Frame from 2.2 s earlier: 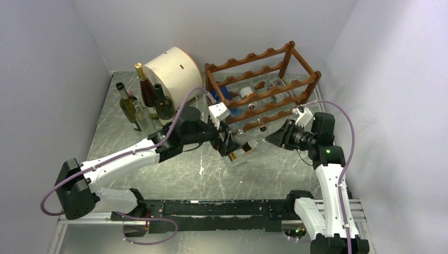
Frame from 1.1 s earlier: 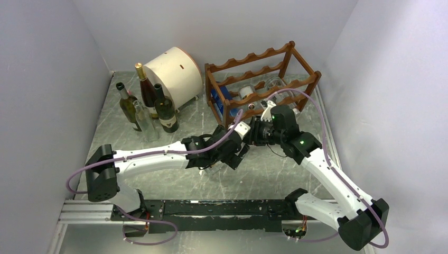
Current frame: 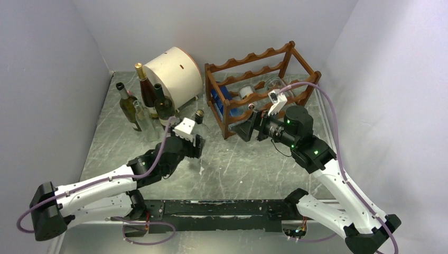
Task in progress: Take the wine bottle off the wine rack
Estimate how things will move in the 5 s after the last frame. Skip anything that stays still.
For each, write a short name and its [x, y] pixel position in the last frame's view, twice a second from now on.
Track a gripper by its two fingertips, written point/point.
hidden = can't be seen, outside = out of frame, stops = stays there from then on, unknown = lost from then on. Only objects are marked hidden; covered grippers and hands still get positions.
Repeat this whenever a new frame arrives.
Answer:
clear glass bottle with gold cap: [197, 138] [182, 122] [179, 123] [175, 129] stops
robot's left gripper: [189, 132]/[203, 138] [172, 115]/[188, 117] [169, 118]/[184, 120] [165, 117]/[185, 117] [155, 116]/[176, 115] [156, 68]/[181, 79] [180, 78]/[201, 94] [176, 79]/[198, 97] [176, 80]/[197, 96] [178, 80]/[199, 97] [179, 80]/[200, 97]
robot's right gripper: [233, 127]/[248, 123] [232, 131]/[247, 126] [234, 132]/[249, 127] [233, 133]/[249, 129] [239, 136]/[256, 132] [250, 136]/[268, 138] [263, 128]/[275, 135] [259, 128]/[271, 134] [241, 133]/[252, 135] [238, 133]/[246, 135] [236, 132]/[242, 134]

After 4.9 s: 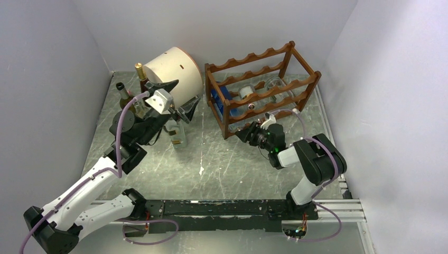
blue square glass bottle: [226, 107] [226, 107] [228, 111] [234, 123] [238, 129] [241, 133] [244, 137] [247, 141] [249, 144] [254, 148] [240, 147]
robot's left gripper: [179, 80]/[199, 97] [181, 81]/[201, 97] [183, 82]/[203, 98] [185, 82]/[204, 99] [191, 86]/[208, 102] [219, 107]/[226, 131] [248, 141]/[245, 165] [259, 149]/[251, 169] [262, 148]/[256, 159] [265, 151]/[263, 165] [241, 135]/[249, 150]
robot's right gripper: [236, 132]/[242, 134] [235, 128]/[239, 129] [239, 134]/[243, 135] [245, 144]/[249, 145] [247, 150]/[251, 151] [251, 155]/[255, 156] [254, 158]/[259, 160] [257, 162]/[262, 163] [262, 161]/[267, 163] [271, 145]/[285, 145] [276, 130]/[293, 130]

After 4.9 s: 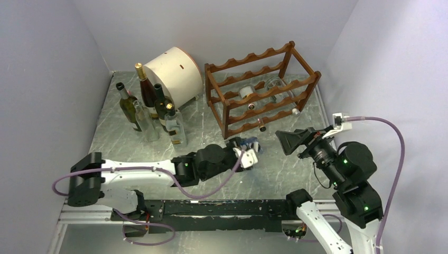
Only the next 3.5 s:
blue square glass bottle: [246, 147] [199, 147] [173, 147] [158, 141] [159, 135] stops
robot's left gripper: [247, 139]/[253, 154] [193, 127]/[206, 135] [157, 130]/[172, 132] [140, 124]/[156, 123] [143, 118]/[158, 116] [138, 118]/[160, 115] [130, 106]/[154, 103] [117, 68]/[145, 75]
robot's right gripper: [278, 130]/[295, 129] [269, 128]/[286, 127] [261, 126]/[277, 125] [261, 125]/[277, 125] [263, 127]/[279, 126] [262, 128]/[279, 127] [269, 121]/[290, 119] [289, 108]/[314, 104]

